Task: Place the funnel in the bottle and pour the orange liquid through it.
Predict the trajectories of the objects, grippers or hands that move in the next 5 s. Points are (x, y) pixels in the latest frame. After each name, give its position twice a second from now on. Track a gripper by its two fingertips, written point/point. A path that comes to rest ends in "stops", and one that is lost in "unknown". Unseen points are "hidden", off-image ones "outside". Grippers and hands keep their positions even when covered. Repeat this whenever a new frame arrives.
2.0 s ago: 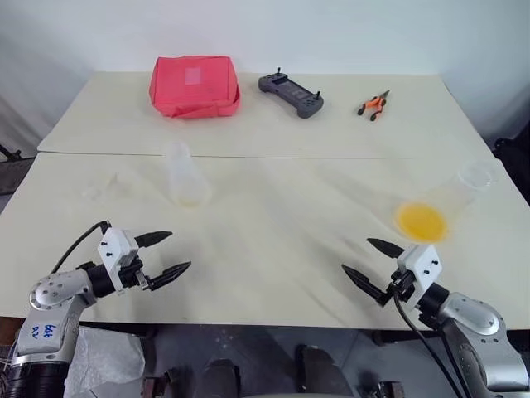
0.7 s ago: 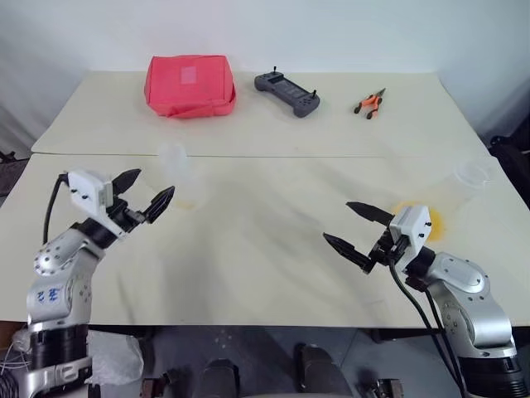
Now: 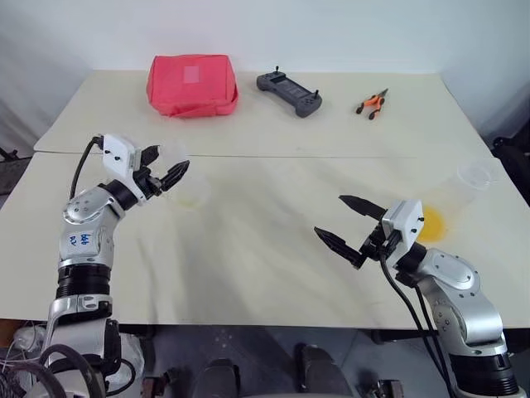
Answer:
translucent plastic bottle: (184, 176) (192, 163) (268, 192) (300, 211) (299, 222) stops
clear plastic funnel: (103, 187) hidden (103, 187) (103, 187) (103, 187) (103, 187) (103, 187) (103, 187) (103, 187) (113, 178) (140, 155)
left gripper: (161, 146)/(190, 161) (183, 137)/(202, 153) (272, 165)/(280, 189) (301, 179)/(308, 210) (296, 184)/(302, 220) (234, 165)/(250, 198) (123, 191)/(157, 210) (91, 194)/(129, 203) (92, 186)/(127, 188) (108, 174)/(136, 173) (136, 157)/(152, 157)
right gripper: (338, 197)/(314, 227) (340, 197)/(318, 230) (362, 214)/(343, 249) (368, 212)/(347, 247) (368, 213)/(346, 248) (358, 215)/(343, 255) (334, 212)/(322, 256) (327, 201)/(316, 247) (325, 188)/(315, 235) (329, 180)/(318, 228) (341, 174)/(327, 219)

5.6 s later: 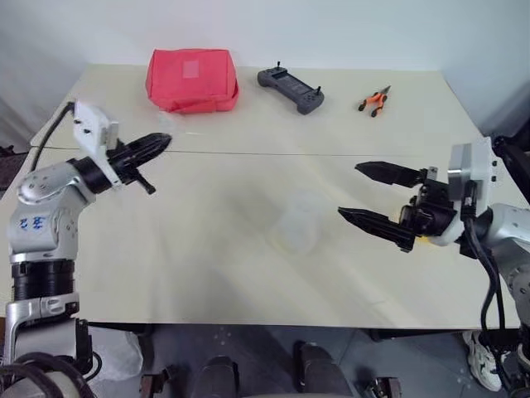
clear plastic funnel: (172, 129) (225, 143) (261, 157) (296, 172) (298, 190) (286, 193) (283, 192) (284, 189) (285, 185) (286, 184) (281, 182)
left gripper: (171, 135)/(172, 138) (221, 150)/(221, 154) (254, 162)/(254, 166) (287, 174)/(287, 179) (300, 168)/(285, 197) (308, 146)/(287, 197) (274, 114)/(278, 161) (282, 134)/(288, 173) (290, 155)/(298, 184) (293, 165)/(300, 178) (281, 163)/(284, 167)
right gripper: (354, 167)/(337, 208) (367, 184)/(349, 223) (372, 198)/(351, 235) (377, 211)/(354, 248) (377, 211)/(355, 249) (379, 211)/(356, 248) (383, 211)/(359, 247) (381, 211)/(356, 247) (379, 212)/(352, 246) (381, 213)/(353, 247) (383, 210)/(355, 244)

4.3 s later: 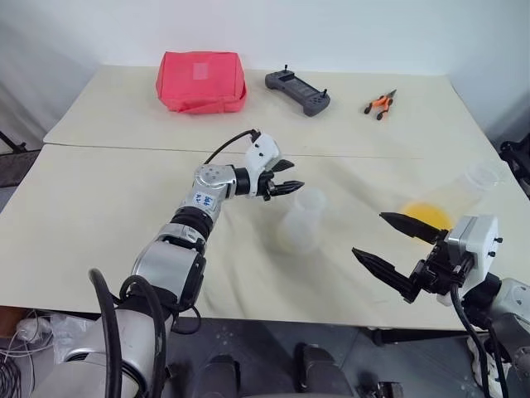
clear plastic funnel: (286, 183) (286, 184) (263, 176) (247, 214) (230, 227) (212, 231) (194, 233) (183, 233) (183, 235) (220, 190) (264, 145)
left gripper: (295, 165)/(305, 183) (289, 164)/(294, 171) (261, 160)/(263, 163) (245, 195)/(246, 197) (235, 211)/(236, 214) (188, 203)/(204, 214) (179, 210)/(195, 235) (185, 218)/(196, 245) (179, 231)/(181, 234) (214, 185)/(216, 188) (260, 139)/(260, 141)
right gripper: (379, 214)/(352, 248) (383, 211)/(354, 245) (383, 206)/(355, 242) (378, 207)/(351, 242) (376, 207)/(350, 242) (374, 206)/(349, 241) (373, 205)/(349, 241) (372, 205)/(349, 240) (373, 206)/(349, 241) (373, 201)/(350, 239) (376, 199)/(353, 237)

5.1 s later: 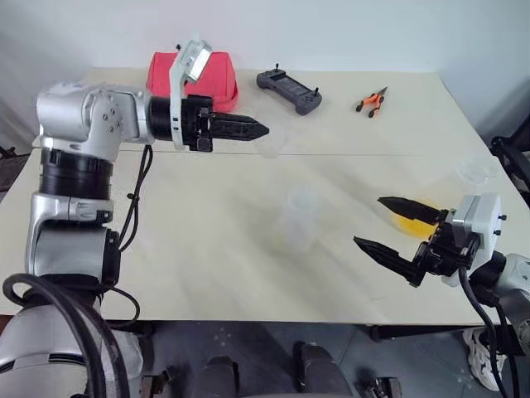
clear plastic funnel: (273, 136) (286, 148) (281, 169) (280, 183) (301, 190) (310, 190) stops
left gripper: (269, 129)/(269, 132) (282, 148)/(283, 151) (277, 168)/(277, 171) (278, 181)/(277, 183) (298, 183)/(298, 187) (307, 171)/(308, 181) (294, 144)/(295, 170) (250, 158)/(255, 199) (250, 177)/(254, 217) stops
right gripper: (377, 199)/(354, 237) (380, 201)/(354, 237) (376, 209)/(349, 243) (379, 210)/(351, 244) (381, 206)/(351, 241) (383, 206)/(353, 242) (409, 204)/(373, 237) (468, 221)/(417, 237) (504, 228)/(446, 231) (494, 185)/(445, 189) (489, 163)/(442, 165)

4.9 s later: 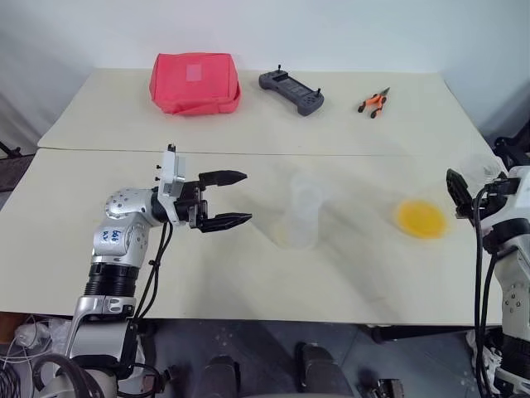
tall clear carafe: (446, 198) (420, 178) (365, 168) (371, 145) (367, 132) (369, 126) (367, 122) (364, 118) (359, 118) (352, 124) (352, 118)
left gripper: (248, 176)/(253, 216) (248, 176)/(250, 216) (253, 176)/(255, 216) (257, 177)/(259, 217) (259, 177)/(260, 217) stops
right gripper: (494, 168)/(449, 169) (470, 141)/(415, 148) (360, 129)/(333, 164) (339, 129)/(328, 168) (325, 134)/(324, 169) (324, 139)/(325, 169) (320, 141)/(324, 168) (317, 139)/(321, 166) (312, 138)/(316, 165) (309, 145)/(313, 170) (307, 143)/(312, 168)

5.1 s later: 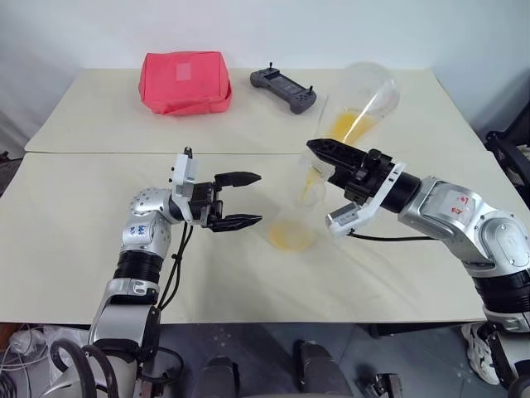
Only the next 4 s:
tall clear carafe: (352, 116) (351, 115) (350, 114) (352, 109) (356, 111) (371, 133) (385, 155) (377, 178) (375, 178)
left gripper: (262, 177)/(263, 217) (260, 178)/(261, 218) (257, 180)/(258, 219) (255, 180)/(256, 218) (255, 180)/(256, 217) (253, 177)/(256, 213) (253, 175)/(258, 208) (248, 168)/(260, 195) (248, 169)/(260, 197)
right gripper: (306, 143)/(312, 167) (305, 145)/(312, 167) (305, 146)/(311, 167) (306, 143)/(312, 164) (318, 138)/(320, 159) (376, 123)/(353, 139) (426, 117)/(383, 126) (418, 140)/(374, 148) (418, 132)/(376, 140)

